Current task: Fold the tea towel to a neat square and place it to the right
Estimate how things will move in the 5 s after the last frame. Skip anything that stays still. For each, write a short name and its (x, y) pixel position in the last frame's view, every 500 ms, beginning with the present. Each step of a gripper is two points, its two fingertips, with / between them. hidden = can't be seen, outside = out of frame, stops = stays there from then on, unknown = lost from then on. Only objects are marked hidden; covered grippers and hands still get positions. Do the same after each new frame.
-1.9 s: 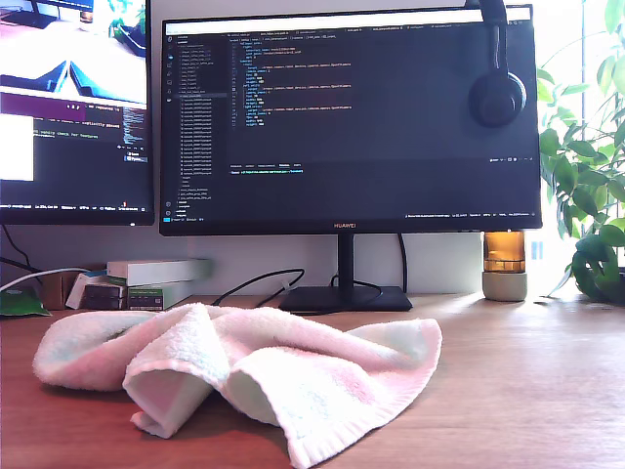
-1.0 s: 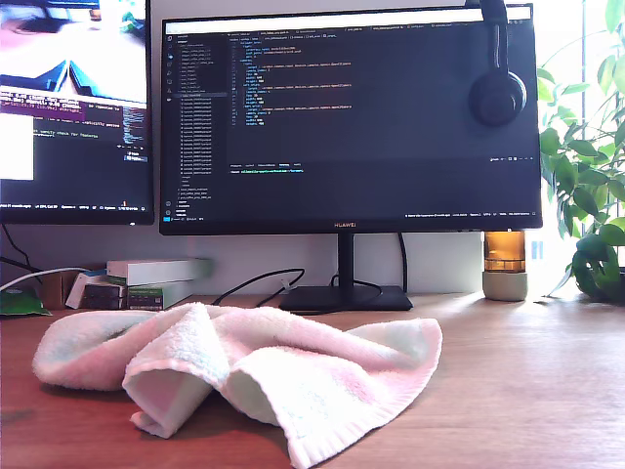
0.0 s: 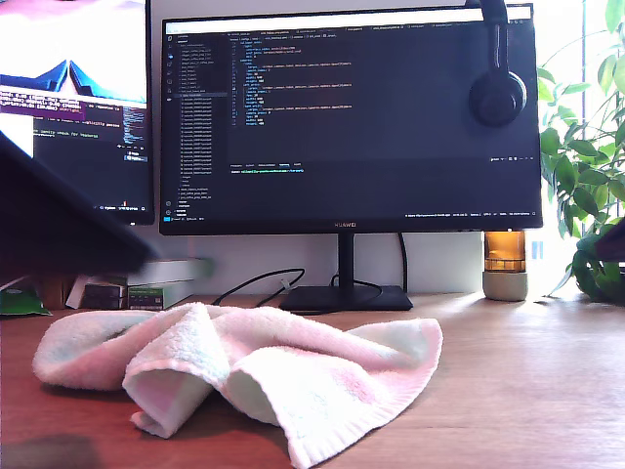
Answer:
pink and white tea towel: (252, 367) (252, 367) (252, 367) (251, 367) (250, 367) (249, 367) (249, 366) (249, 366) (249, 366) (241, 363) (232, 360)
left gripper: (148, 263)/(156, 257) (210, 314)/(217, 306) (247, 344)/(253, 335) (246, 342)/(251, 334) (245, 341)/(250, 333) (228, 376)/(252, 364) (223, 414)/(263, 396) (248, 422)/(285, 395) (273, 431)/(307, 395) (300, 391)/(322, 369) (327, 352)/(337, 344)
right gripper: (595, 245)/(598, 257) (536, 267)/(552, 286) (486, 290)/(512, 313) (450, 317)/(478, 335) (415, 343)/(443, 357) (398, 351)/(426, 363) (395, 348)/(423, 360) (394, 347)/(422, 360) (394, 347)/(422, 360) (392, 343)/(416, 350) (390, 339)/(410, 340)

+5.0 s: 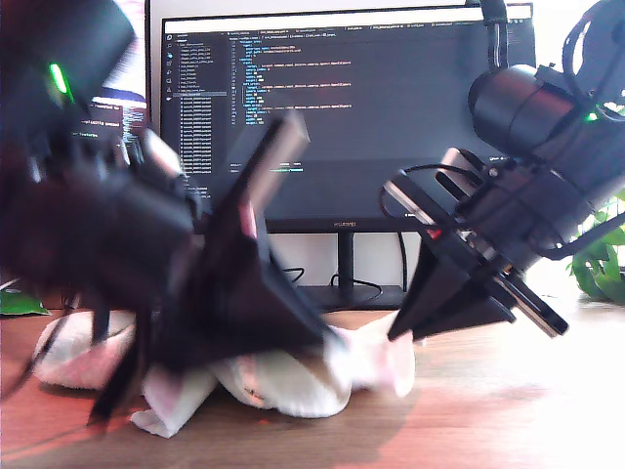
pink and white tea towel: (232, 360) (258, 269) (257, 215) (241, 203) (270, 200) (296, 205) (283, 239) (309, 147) (297, 154) (292, 152) (293, 156)
left gripper: (327, 352)/(337, 344) (257, 132)/(267, 129) outside outside outside outside (232, 44)/(239, 39) outside outside outside outside
right gripper: (390, 339)/(410, 340) (375, 144)/(391, 148) outside outside outside (376, 0)/(381, 6) (356, 53)/(363, 62) outside (348, 0)/(355, 2) outside outside

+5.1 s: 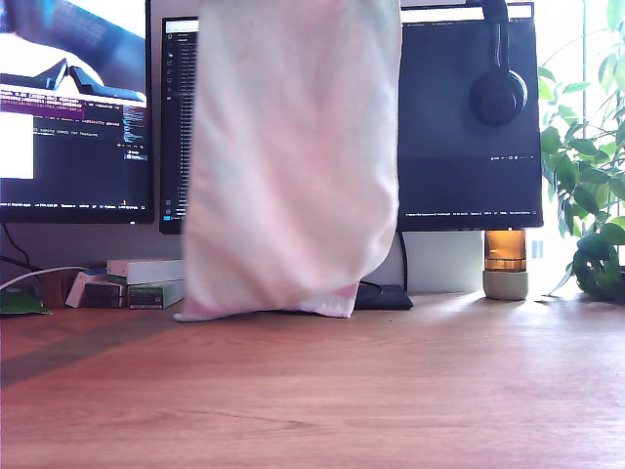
pink and white tea towel: (293, 156) (266, 166) (237, 195) (349, 261) (347, 259) (333, 253) (331, 253) (329, 254) (328, 256) (326, 257) (321, 254)
left gripper: outside outside outside outside (119, 102)/(126, 95) (150, 126)/(174, 121) (201, 165)/(253, 165) (244, 202)/(317, 204) (254, 224)/(322, 222) (260, 239)/(316, 233) (251, 221)/(271, 216)
right gripper: outside outside (323, 12)/(330, 23) (360, 78)/(368, 86) (314, 71)/(326, 74) (286, 66)/(300, 67) (284, 76)/(299, 77) (283, 84)/(298, 86) (281, 88)/(298, 89) (281, 93)/(300, 92) (289, 99)/(309, 96)

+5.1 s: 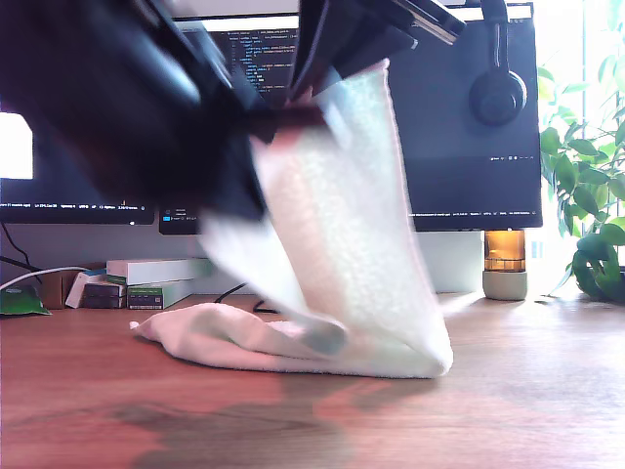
pink and white tea towel: (320, 254) (290, 234) (259, 215) (242, 212) (231, 209) (237, 216) (252, 239) (248, 272) (241, 306) (234, 329) (227, 349)
left gripper: (249, 217)/(262, 213) (204, 134)/(215, 128) (159, 51)/(168, 43) (143, 36)/(153, 29) (112, 22)/(124, 16) (78, 16)/(94, 10) outside outside (61, 178)/(76, 171) (86, 215)/(99, 208) (118, 261)/(128, 255)
right gripper: (290, 101)/(311, 97) (289, 75)/(303, 79) (287, 49)/(295, 62) (316, 36)/(325, 49) (343, 28)/(352, 40) (359, 52)/(368, 63) (365, 103)/(378, 115) (352, 127)/(363, 139) (334, 147)/(342, 158) (318, 180)/(325, 190) (302, 215)/(308, 225)

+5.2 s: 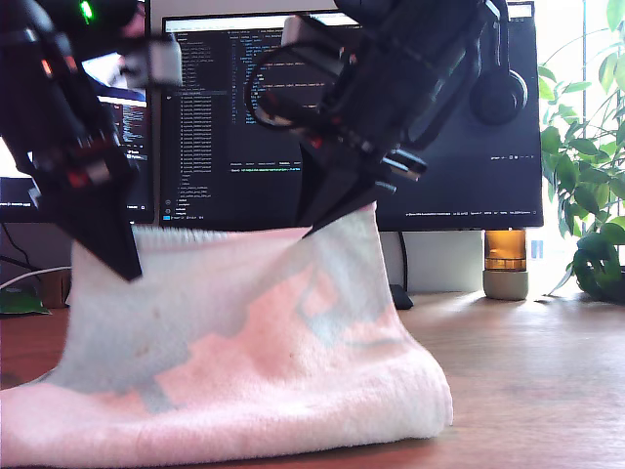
pink and white tea towel: (225, 357) (222, 366) (219, 371) (217, 370) (215, 369) (211, 379) (217, 377) (228, 366) (231, 365) (229, 371) (227, 376)
left gripper: (131, 279)/(140, 274) (122, 294)/(131, 288) (118, 302)/(126, 297) (118, 303)/(127, 298) (119, 304)/(128, 299) (114, 322)/(124, 317) (101, 331)/(111, 326) (83, 334)/(92, 329) (87, 332)/(95, 327) (105, 326)/(112, 321) (122, 301)/(129, 295)
right gripper: (296, 229)/(302, 238) (281, 259)/(290, 268) (271, 276)/(281, 284) (269, 272)/(279, 279) (267, 268)/(276, 275) (260, 294)/(270, 300) (252, 292)/(269, 298) (245, 271)/(271, 276) (262, 267)/(286, 270) (295, 273)/(309, 277) (328, 282)/(333, 285)

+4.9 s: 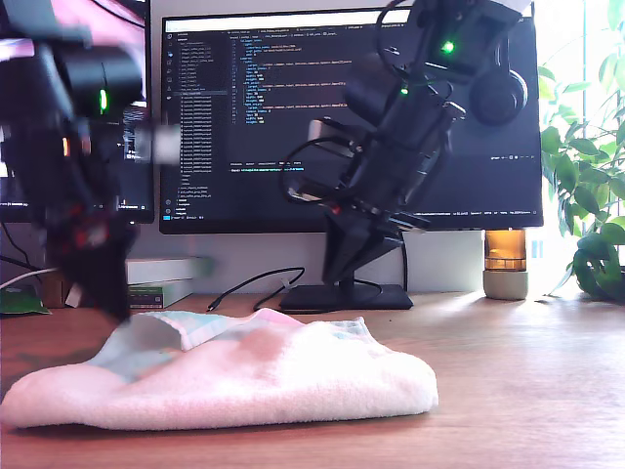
left gripper: (121, 321)/(128, 316) (125, 199)/(131, 194) (128, 211)/(132, 199) (147, 309)/(151, 280) (156, 317)/(161, 286) (169, 321)/(171, 292) (139, 311)/(146, 283) (84, 287)/(101, 259) (97, 237)/(107, 225) (113, 169)/(120, 163) (104, 160)/(110, 153)
right gripper: (324, 279)/(329, 282) (347, 289)/(352, 292) (344, 280)/(349, 283) (320, 273)/(325, 277) (321, 273)/(326, 277) (321, 273)/(326, 277) (321, 273)/(326, 277) (327, 277)/(332, 280) (345, 268)/(350, 271) (369, 222)/(374, 225) (394, 203)/(400, 207)

